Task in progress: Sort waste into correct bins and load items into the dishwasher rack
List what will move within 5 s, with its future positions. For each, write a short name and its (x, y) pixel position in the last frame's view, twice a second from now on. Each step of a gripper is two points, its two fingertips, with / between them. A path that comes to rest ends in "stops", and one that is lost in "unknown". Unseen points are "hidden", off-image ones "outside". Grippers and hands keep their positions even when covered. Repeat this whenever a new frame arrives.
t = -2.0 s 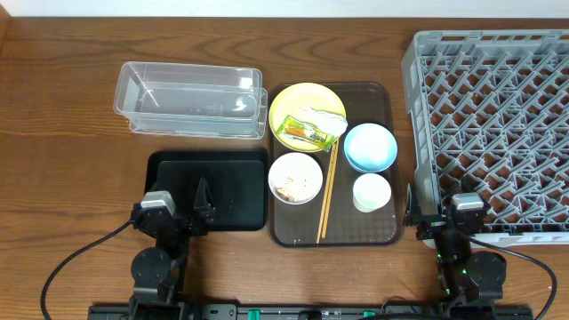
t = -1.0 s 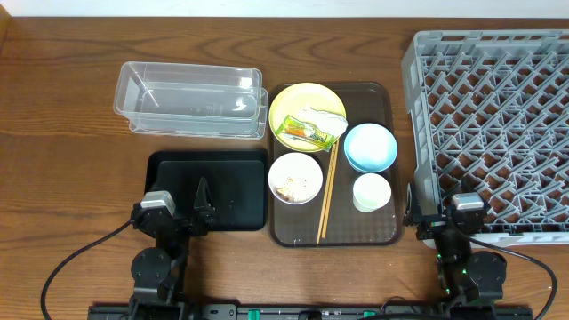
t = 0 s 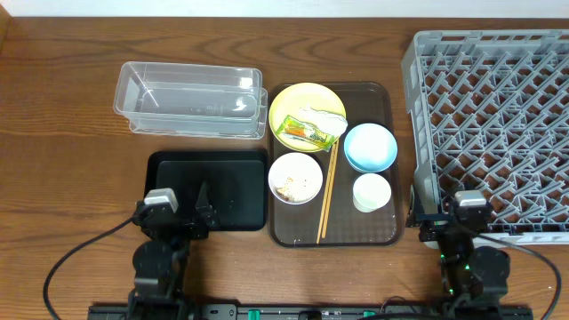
crumpled white napkin: (324, 121) (324, 121) (324, 121) (324, 121) (326, 121) (328, 122) (329, 105) (279, 89) (210, 102) stops
robot's left gripper: (160, 189)/(205, 184) (158, 175)/(206, 168) (172, 141)/(220, 138) (262, 72)/(299, 99) (301, 80)/(330, 110) (313, 107)/(336, 132) (326, 119)/(327, 120) (264, 64)/(265, 64) (210, 74)/(231, 67) (289, 110)/(309, 104) (296, 131)/(313, 125)
robot's right gripper: (414, 186)/(463, 182) (423, 177)/(474, 175) (422, 167)/(473, 165) stops

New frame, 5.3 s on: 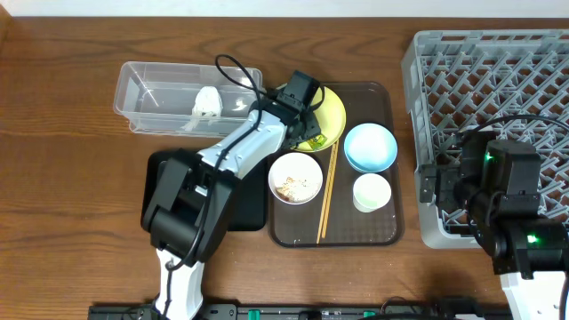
green-yellow snack wrapper: (301, 128) (283, 102) (265, 76) (224, 91) (183, 106) stops
pale pink bowl: (295, 178) (295, 178) (295, 178) (295, 178) (295, 178) (297, 178) (298, 178) (285, 166) (246, 169) (232, 173) (234, 174)
leftover rice: (293, 187) (293, 187) (293, 187) (293, 187) (293, 187) (294, 187) (296, 188) (283, 176) (239, 180) (218, 191) (217, 197)
robot's left gripper: (295, 135)/(311, 127) (301, 133)/(302, 132) (252, 75)/(253, 75) (205, 91)/(220, 84) (285, 141)/(302, 145) (318, 183)/(332, 189) (323, 187)/(328, 188) (310, 172)/(311, 172) (259, 153)/(259, 153) (233, 167)/(233, 166) (229, 153)/(229, 153)

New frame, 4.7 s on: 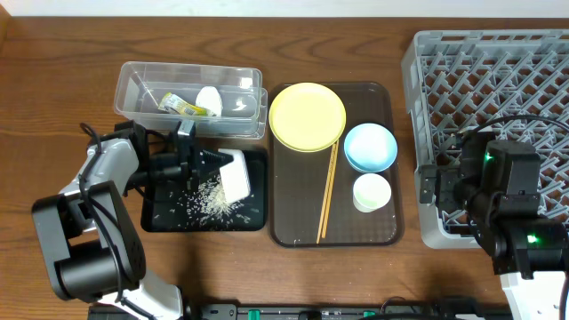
pale pink bowl: (234, 175) (234, 173) (233, 174) (231, 164) (243, 160) (274, 165) (298, 176) (303, 179) stops
white cup: (371, 193) (371, 193) (371, 193) (371, 193) (371, 193) (371, 193) (371, 193) (371, 193) (367, 199) (339, 127) (338, 123)
robot's left gripper: (232, 160)/(232, 159) (228, 152)/(227, 151) (225, 151)/(225, 150) (222, 142)/(222, 142) (228, 143)/(228, 143) (309, 174)/(309, 175) (313, 181)/(324, 187) (338, 163)/(352, 171) (354, 193)/(355, 194) (325, 128)/(326, 128) (327, 133)/(327, 133)
robot's right gripper: (420, 169)/(471, 166) (420, 169)/(471, 166) (420, 169)/(471, 166) (420, 169)/(471, 167) (420, 169)/(471, 166) (420, 168)/(471, 166) (420, 168)/(471, 166) (420, 168)/(471, 166) (420, 168)/(471, 166) (406, 160)/(454, 155) (354, 159)/(371, 124)

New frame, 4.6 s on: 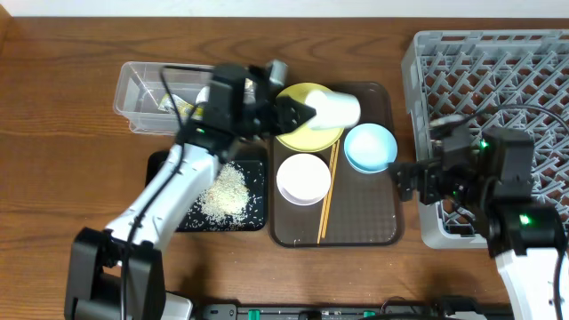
white cup: (333, 109) (339, 126) (346, 141) (349, 142) (379, 139) (438, 145) (508, 180) (507, 190) (508, 191) stops
robot's left gripper: (316, 112)/(317, 112) (329, 137)/(329, 137) (331, 143)/(331, 142) (336, 147)/(336, 146) (314, 145)/(325, 141) (227, 147)/(250, 144) (212, 145)/(237, 143) (210, 146)/(238, 143) (191, 162)/(221, 157) (179, 169)/(209, 160) (170, 172)/(199, 160)
robot's right gripper: (389, 166)/(431, 154) (353, 160)/(365, 122) (352, 167)/(355, 133) (352, 160)/(355, 137) (357, 147)/(369, 132) (442, 150)/(469, 151) (501, 173)/(528, 185) (493, 180)/(518, 192) (499, 143)/(536, 164) (427, 121)/(453, 126) (391, 136)/(410, 138)

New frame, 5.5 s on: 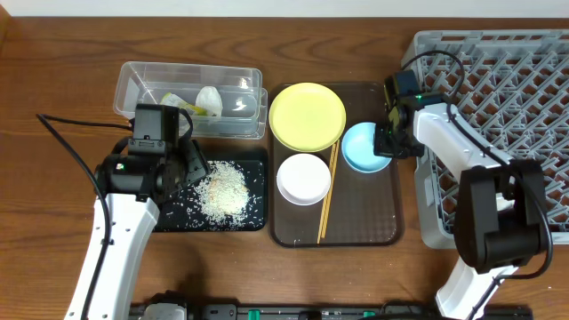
pale pink bowl: (303, 179) (303, 179) (303, 179) (303, 179) (303, 179) (303, 179) (305, 177) (317, 167) (442, 37) (502, 56) (528, 71)
light blue bowl: (367, 148) (410, 70) (471, 24) (473, 44) hidden (437, 89) stops
wooden chopstick: (331, 188) (331, 188) (331, 188) (331, 188) (331, 188) (331, 188) (332, 189) (340, 190) (361, 193) stops
robot's right gripper: (390, 152)/(390, 152) (445, 68)/(445, 68) (502, 21)/(502, 21) (487, 48)/(487, 48) (448, 84)/(475, 80) (364, 123)/(393, 118) (320, 175)/(340, 170) (343, 156)/(343, 156) (493, 39)/(493, 39) (558, 59)/(558, 59) (541, 69)/(541, 69)

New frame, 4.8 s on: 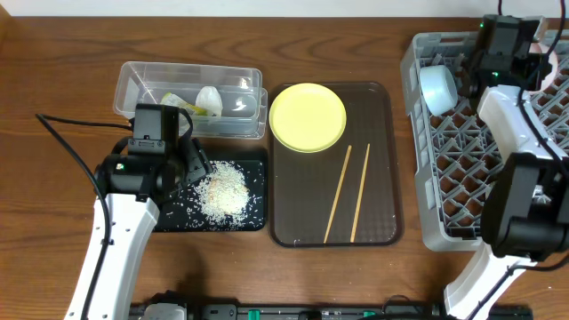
pale pink bowl: (539, 67) (513, 77) hidden (482, 89) stops
wooden chopstick: (360, 193) (360, 193) (360, 193) (360, 193) (360, 190) (361, 184) (362, 179) (351, 177) stops
robot's right gripper: (549, 68)/(549, 68) (519, 69)/(533, 69) (476, 82)/(511, 78) (389, 129)/(421, 128) (350, 196)/(376, 196) (361, 204)/(366, 205) (381, 171)/(381, 171) (415, 152)/(423, 152) (350, 184)/(363, 183) (349, 190)/(363, 190) (352, 192)/(358, 192)

